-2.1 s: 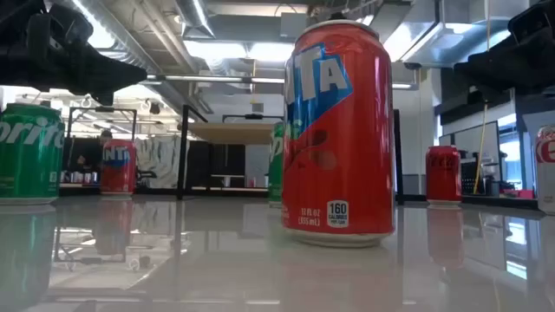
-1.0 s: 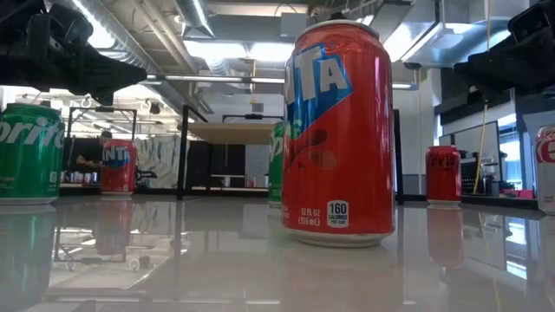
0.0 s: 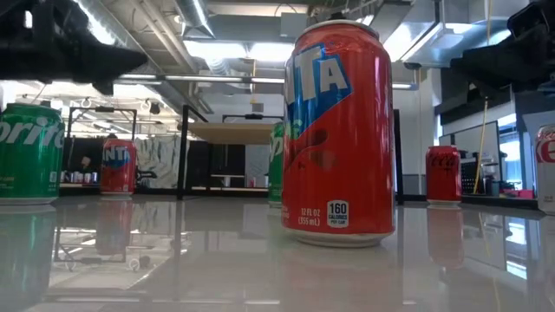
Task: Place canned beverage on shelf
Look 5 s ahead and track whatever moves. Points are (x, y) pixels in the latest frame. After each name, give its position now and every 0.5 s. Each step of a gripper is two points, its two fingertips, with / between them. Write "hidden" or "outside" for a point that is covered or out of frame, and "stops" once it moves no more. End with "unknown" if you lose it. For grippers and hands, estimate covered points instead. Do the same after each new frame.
robot's left gripper: (148, 58)/(147, 56) (152, 38)/(152, 37) (191, 23)/(191, 22) (223, 19)/(224, 16) (261, 65)/(274, 59) (280, 60)/(294, 51) (284, 51)/(301, 35) (287, 77)/(306, 62) (282, 109)/(299, 88) (290, 120)/(308, 106) (290, 127)/(306, 116)
robot's right gripper: (464, 54)/(453, 62) (461, 31)/(451, 39) (458, 12)/(451, 20) outside outside outside stops

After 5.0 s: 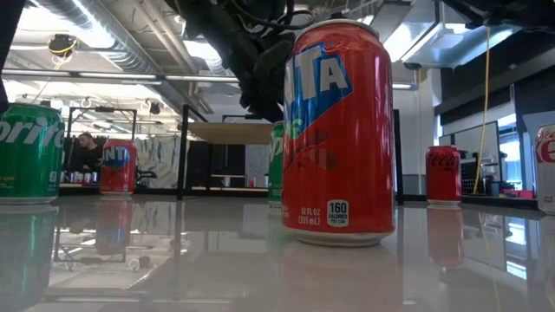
green Sprite can: (290, 165) (290, 165) (290, 165) (287, 137) (269, 83) (242, 56) (229, 71) (225, 98) (226, 105) stops
robot's left gripper: (290, 127)/(306, 116) (288, 150)/(303, 143) (290, 149)/(302, 143) (290, 127)/(301, 117) (267, 69)/(278, 53) (233, 34)/(247, 21) (226, 71)/(241, 66) (222, 95)/(237, 90) (221, 100)/(236, 95) (224, 101)/(239, 96) (223, 102)/(240, 96)

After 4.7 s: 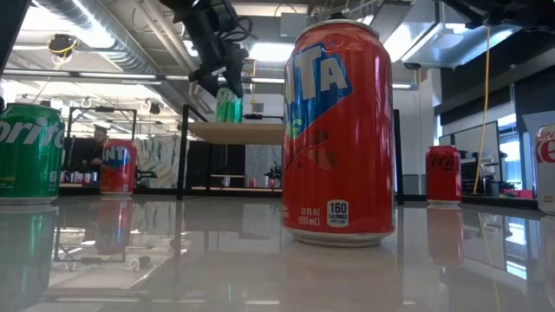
robot's left gripper: (224, 101)/(241, 96) (223, 102)/(241, 96) (223, 101)/(241, 95) (218, 80)/(235, 72) (195, 46)/(209, 32) (180, 39)/(189, 19) (127, 75)/(131, 57) (90, 62)/(83, 37) (57, 80)/(43, 66) (43, 98)/(29, 90) (45, 97)/(40, 95)

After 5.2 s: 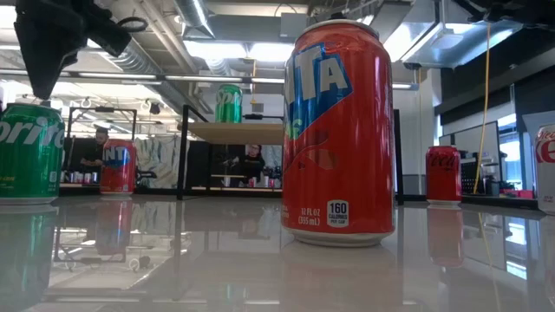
green Sprite can: (28, 154) (30, 155) (48, 144) (80, 120) (162, 57) (208, 48) (214, 78) (214, 88) (213, 94) stops
robot's left gripper: (41, 99)/(39, 98) (28, 130)/(23, 132) (46, 139)/(43, 139) (85, 110)/(86, 103) (168, 39)/(173, 24) (210, 43)/(215, 32) (211, 72)/(216, 69) (211, 82)/(216, 78) (210, 86)/(216, 83) (217, 85)/(224, 83) (220, 82)/(226, 81)

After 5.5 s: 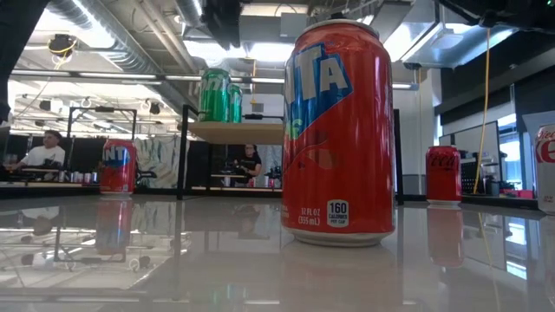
red Fanta can: (118, 167) (118, 167) (118, 167) (118, 167) (118, 167) (118, 167) (118, 167) (121, 167) (122, 167) (121, 160) (121, 137)
robot's left gripper: (228, 51)/(237, 48) (187, 32)/(203, 31) (141, 70)/(159, 75) (118, 106)/(136, 115) (116, 125)/(139, 133) (113, 136)/(135, 149) (113, 145)/(134, 157) (116, 151)/(140, 159) (106, 165)/(131, 173) (107, 165)/(127, 171) (101, 135)/(119, 140)

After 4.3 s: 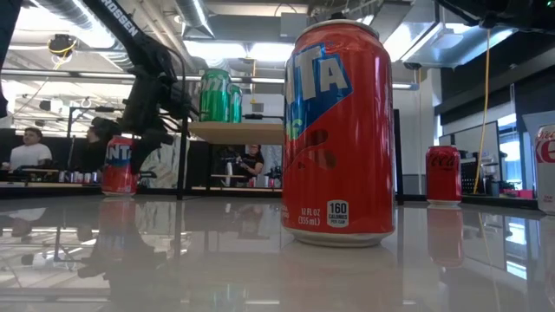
red Fanta can: (121, 166) (121, 150) (120, 117) (141, 96) (189, 118) (218, 145) (229, 151) (239, 156) (244, 159) stops
robot's left gripper: (108, 166)/(129, 172) (109, 149)/(128, 154) (101, 117)/(119, 118) (134, 107)/(144, 97) (182, 140)/(188, 132) (227, 156)/(234, 151) (238, 165)/(246, 161) (244, 140)/(251, 136) (226, 91)/(225, 84) (209, 112)/(201, 101) (192, 155)/(181, 156)
robot's right gripper: outside outside outside outside outside outside outside outside outside outside (334, 50)/(334, 51)

